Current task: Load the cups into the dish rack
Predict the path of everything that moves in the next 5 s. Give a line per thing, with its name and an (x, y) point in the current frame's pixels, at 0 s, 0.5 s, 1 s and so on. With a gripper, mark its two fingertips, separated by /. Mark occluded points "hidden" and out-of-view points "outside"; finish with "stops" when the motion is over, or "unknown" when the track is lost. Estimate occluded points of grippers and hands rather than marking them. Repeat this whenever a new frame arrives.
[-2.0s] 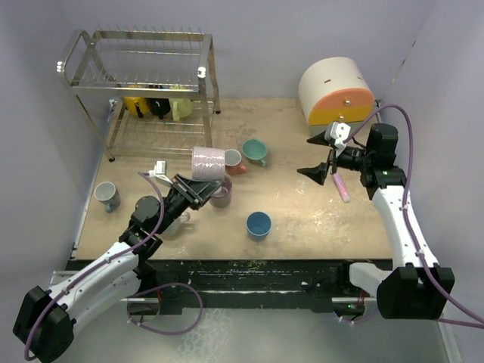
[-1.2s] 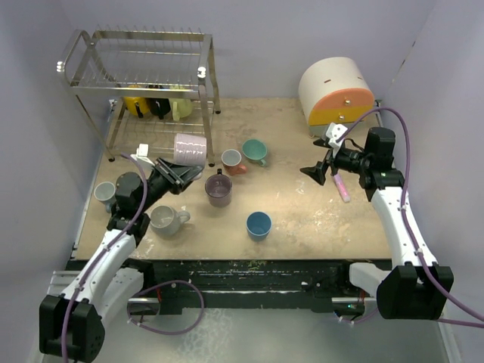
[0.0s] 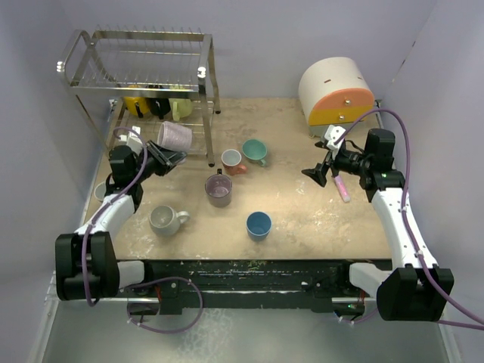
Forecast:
lilac ribbed mug: (175, 137) (177, 126) (181, 121) (185, 119) (190, 117) (194, 115) (197, 113) stops
robot's left gripper: (183, 155)/(185, 153) (182, 144)/(184, 143) (185, 134)/(187, 133) (192, 133)/(195, 133) (195, 129)/(198, 129) (195, 127)/(198, 128) (194, 125)/(201, 126) (191, 123)/(203, 124) (183, 125)/(196, 126) (185, 130)/(188, 130) (183, 126)/(183, 126)

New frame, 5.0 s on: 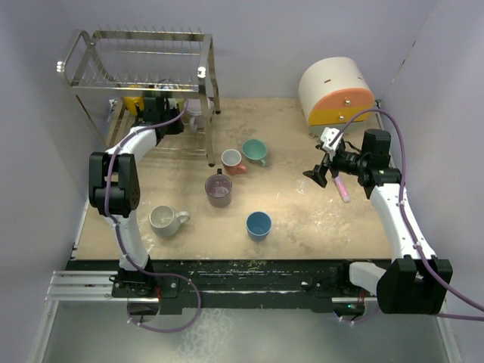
robot's left gripper: (183, 126)/(183, 126) (194, 126)/(194, 126) (198, 127)/(198, 127) (187, 132)/(188, 132) (185, 142)/(185, 142) (191, 160)/(191, 160) (185, 162)/(185, 161) (166, 168)/(183, 169) (173, 179)/(185, 176) (175, 181)/(186, 177) (177, 183)/(186, 176)
robot's right gripper: (303, 172)/(315, 147) (303, 172)/(315, 147) (304, 172)/(315, 147) (304, 172)/(315, 147) (304, 172)/(315, 147) (303, 173)/(315, 148) (302, 174)/(312, 149) (300, 178)/(306, 152) (288, 191)/(290, 163) (283, 199)/(283, 171) (268, 213)/(263, 187)

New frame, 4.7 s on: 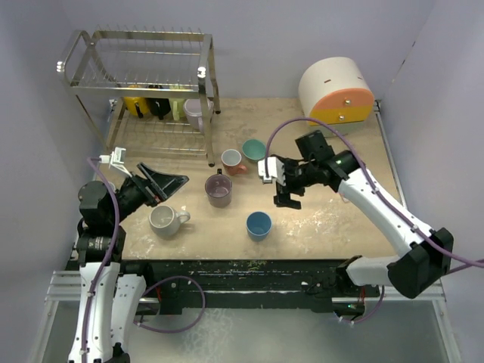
blue tumbler: (259, 225) (259, 225) (260, 226) (266, 218) (270, 210) (273, 204) (279, 194) (282, 171) (279, 136) (281, 112) (281, 106)
robot's left gripper: (177, 182)/(186, 176) (177, 184)/(186, 177) (177, 185)/(186, 178) (178, 188)/(186, 182) (182, 188)/(188, 182) (187, 188)/(190, 183) (215, 192)/(219, 188) (230, 180)/(232, 179) (235, 150)/(230, 151) (239, 127)/(233, 128) (254, 116)/(248, 116)
robot's right gripper: (277, 205)/(274, 178) (261, 218)/(255, 194) (257, 215)/(256, 211) (261, 209)/(261, 208) (270, 198)/(270, 197) (273, 193)/(273, 192) (281, 184)/(281, 184) (289, 157)/(289, 157) (285, 129)/(285, 129) (288, 102)/(288, 102) (286, 102)/(286, 102)

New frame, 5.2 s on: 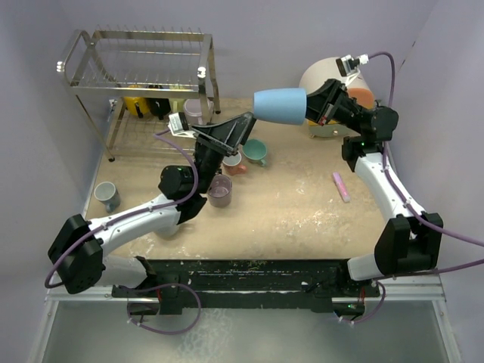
blue tumbler: (280, 106) (275, 112) (272, 114) (269, 119) (254, 130) (235, 141) (211, 149) (187, 156) (175, 152) (166, 147) (157, 141)
robot's left gripper: (255, 113)/(251, 113) (256, 108)/(256, 105) (259, 112)/(260, 108) (255, 114)/(256, 112) (233, 121)/(236, 121) (222, 138)/(232, 139) (195, 150)/(212, 154) (174, 147)/(194, 150) (161, 139)/(180, 141) (149, 140)/(165, 137) (138, 137)/(151, 130)
robot's right gripper: (285, 103)/(285, 103) (280, 109)/(280, 109) (278, 111)/(278, 111) (277, 116)/(276, 112) (280, 134)/(280, 120) (284, 151)/(287, 132) (288, 169)/(294, 152) (290, 171)/(298, 153) stops

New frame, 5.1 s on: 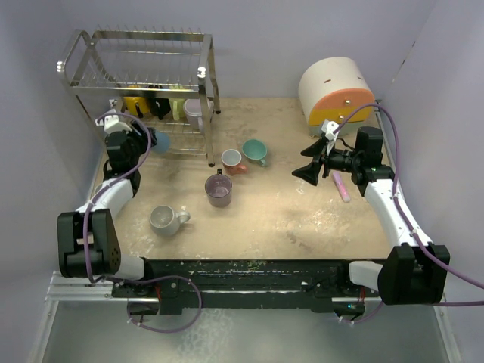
blue tumbler: (156, 141) (147, 133) (138, 130) (132, 125) (129, 122) stops
robot's left gripper: (138, 136)/(151, 129) (131, 125)/(145, 119) (127, 122)/(142, 119) (120, 116)/(136, 114) (118, 113)/(134, 112) (112, 116)/(136, 113) (115, 126)/(139, 123) (117, 138)/(142, 134) (115, 141)/(141, 134) (153, 163)/(170, 156) (191, 192)/(204, 188)
robot's right gripper: (292, 172)/(300, 153) (293, 172)/(301, 153) (293, 171)/(302, 153) (294, 170)/(303, 152) (294, 171)/(303, 153) (294, 171)/(303, 153) (294, 171)/(303, 153) (294, 171)/(303, 152) (295, 170)/(303, 151) (295, 171)/(303, 151) (299, 169)/(305, 145)

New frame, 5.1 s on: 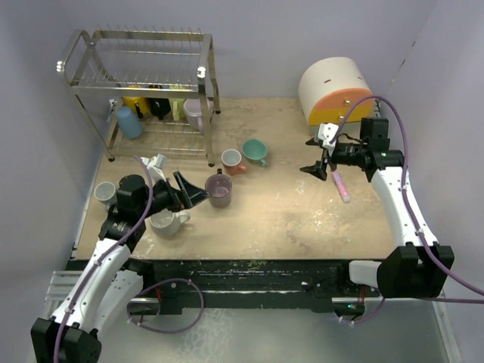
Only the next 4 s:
teal teacup: (255, 151) (255, 151) (255, 151) (255, 151) (255, 151) (256, 152) (263, 150) (282, 135) (287, 124)
robot's left gripper: (196, 196)/(209, 193) (205, 202)/(219, 199) (203, 201)/(217, 197) (197, 199)/(212, 195) (194, 201)/(210, 197) (195, 200)/(210, 197) (205, 191)/(212, 191) (234, 188)/(237, 194) (262, 164)/(261, 176)
robot's right gripper: (300, 168)/(305, 144) (282, 168)/(282, 143) (260, 141)/(266, 122) (258, 142)/(265, 133) (256, 147)/(262, 140) (255, 147)/(255, 147) (264, 139)/(264, 139) (281, 123)/(281, 123) (285, 111)/(285, 111)

